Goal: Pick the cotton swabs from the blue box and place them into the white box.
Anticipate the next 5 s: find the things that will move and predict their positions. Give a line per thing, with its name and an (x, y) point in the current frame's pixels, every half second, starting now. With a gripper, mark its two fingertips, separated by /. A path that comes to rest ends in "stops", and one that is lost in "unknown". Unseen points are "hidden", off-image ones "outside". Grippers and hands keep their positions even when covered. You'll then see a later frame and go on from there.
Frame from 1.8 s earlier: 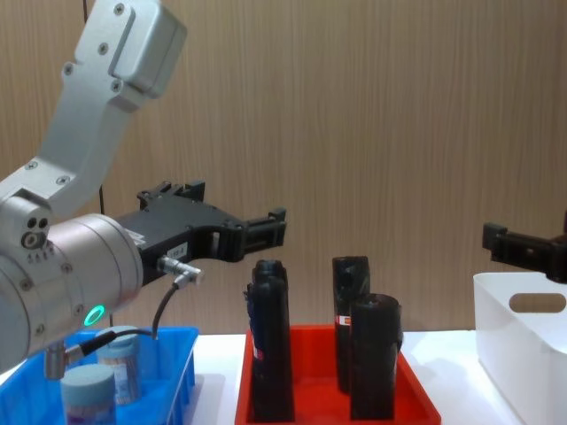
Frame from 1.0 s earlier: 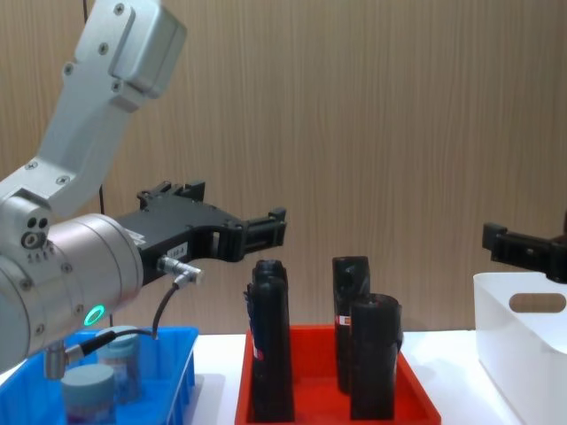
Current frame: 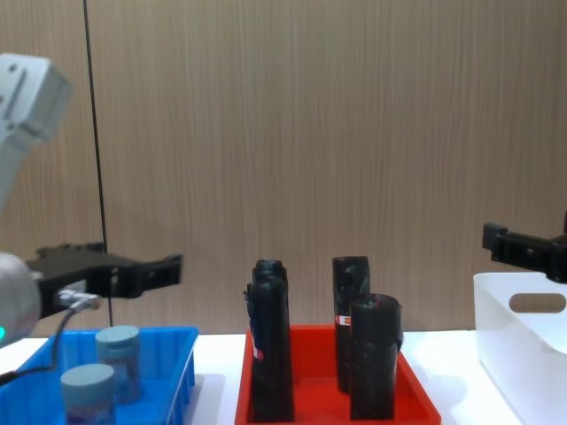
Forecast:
cotton swab jar with light blue lid: (89, 406) (89, 406) (89, 406) (89, 406) (90, 406) (90, 406) (90, 392) (99, 350) (126, 302) (165, 277) (205, 270)
left gripper: (96, 251)/(174, 266) (35, 307)/(114, 313) (49, 329)/(114, 336) (64, 352)/(114, 358) (78, 369)/(114, 376) (90, 370)/(120, 376) (88, 356)/(115, 362) (90, 314)/(120, 320) (111, 265)/(145, 274) (145, 239)/(179, 251) (182, 227)/(213, 242)

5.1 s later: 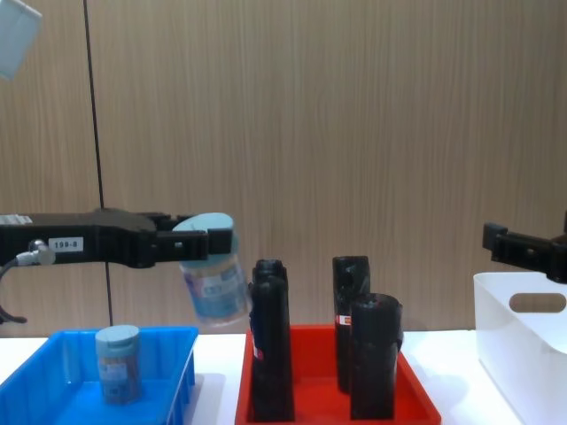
cotton swab jar with light blue lid: (213, 270) (240, 269) (247, 265) stops
left gripper: (190, 226)/(220, 241) (212, 220)/(234, 238) (216, 215)/(233, 233) (215, 213)/(231, 231) stops
right gripper: (493, 236)/(565, 223) (493, 236)/(565, 223) (493, 236)/(565, 223) (485, 235)/(563, 218) (459, 236)/(529, 212) (420, 244)/(478, 212) (366, 261)/(416, 223) (319, 280)/(367, 238) (284, 296)/(331, 251) (254, 297)/(304, 251) (225, 298)/(277, 251)

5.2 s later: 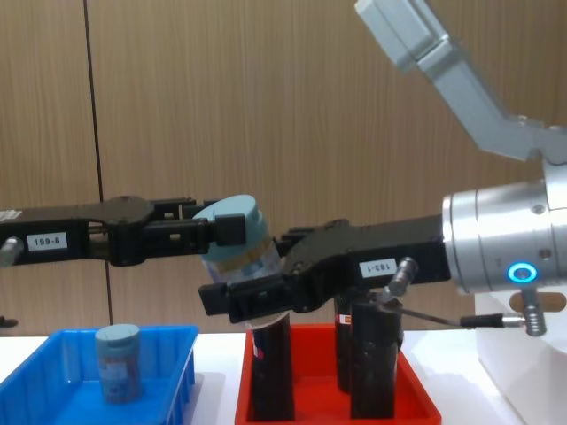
cotton swab jar with light blue lid: (245, 262) (232, 267) (243, 257) (291, 236) (377, 211) (468, 191) (533, 221) (557, 296) (563, 370) stops
left gripper: (214, 212)/(229, 229) (214, 212)/(229, 229) (212, 210)/(230, 234) (212, 209)/(230, 235) (212, 209)/(230, 235) (212, 209)/(230, 235) (212, 209)/(230, 235) (212, 209)/(230, 235) (212, 209)/(230, 235) (216, 213)/(240, 239) (227, 223)/(264, 251)
right gripper: (214, 298)/(267, 251) (211, 288)/(237, 258) (222, 277)/(248, 248) (272, 254)/(297, 228) (358, 226)/(384, 205) (447, 205)/(476, 188) (511, 232)/(540, 218) (537, 266)/(564, 251) (542, 280)/(565, 264) (537, 281)/(565, 265) (523, 280)/(565, 263)

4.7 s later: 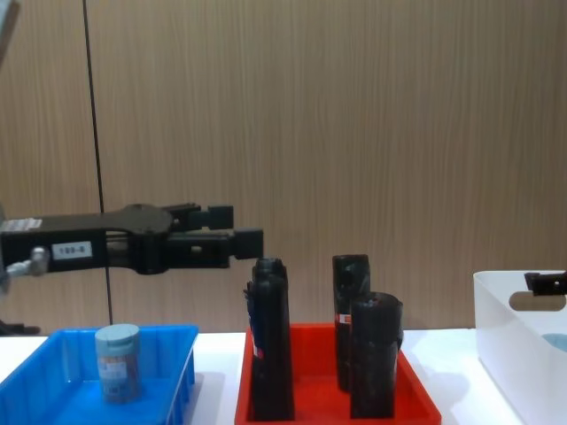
left gripper: (221, 217)/(249, 243) (231, 228)/(275, 256) (234, 229)/(289, 259) (226, 221)/(289, 251) (218, 212)/(289, 242) (205, 199)/(284, 228) (198, 192)/(280, 220) stops
right gripper: (532, 282)/(565, 265) (516, 280)/(565, 262) (503, 273)/(565, 253) (499, 258)/(565, 241) (494, 242)/(565, 228) (493, 236)/(565, 223) (493, 236)/(565, 223) (483, 247)/(559, 232) (450, 282)/(521, 261) (412, 318)/(477, 291) (383, 338)/(445, 309)

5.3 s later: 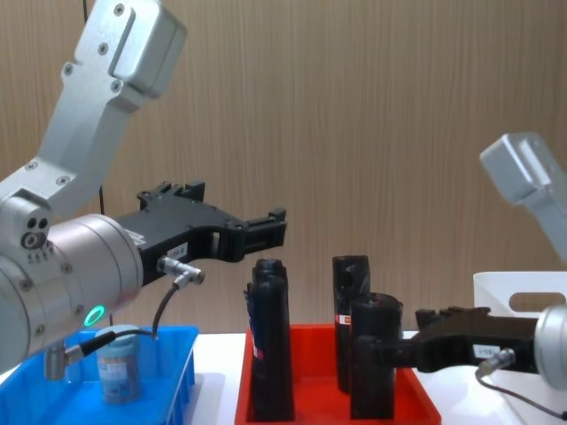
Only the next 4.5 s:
black roll of garbage bags: (375, 356) (375, 356) (377, 354) (384, 337) (412, 273) (485, 194) (556, 182) hidden hidden hidden
right gripper: (366, 350)/(426, 320) (350, 349)/(403, 321) (349, 343)/(382, 324) (357, 314)/(391, 297) (389, 235)/(422, 223) (463, 158)/(497, 149) (541, 149)/(565, 141) (565, 178)/(565, 170) (564, 198)/(565, 187) (564, 200)/(565, 189)

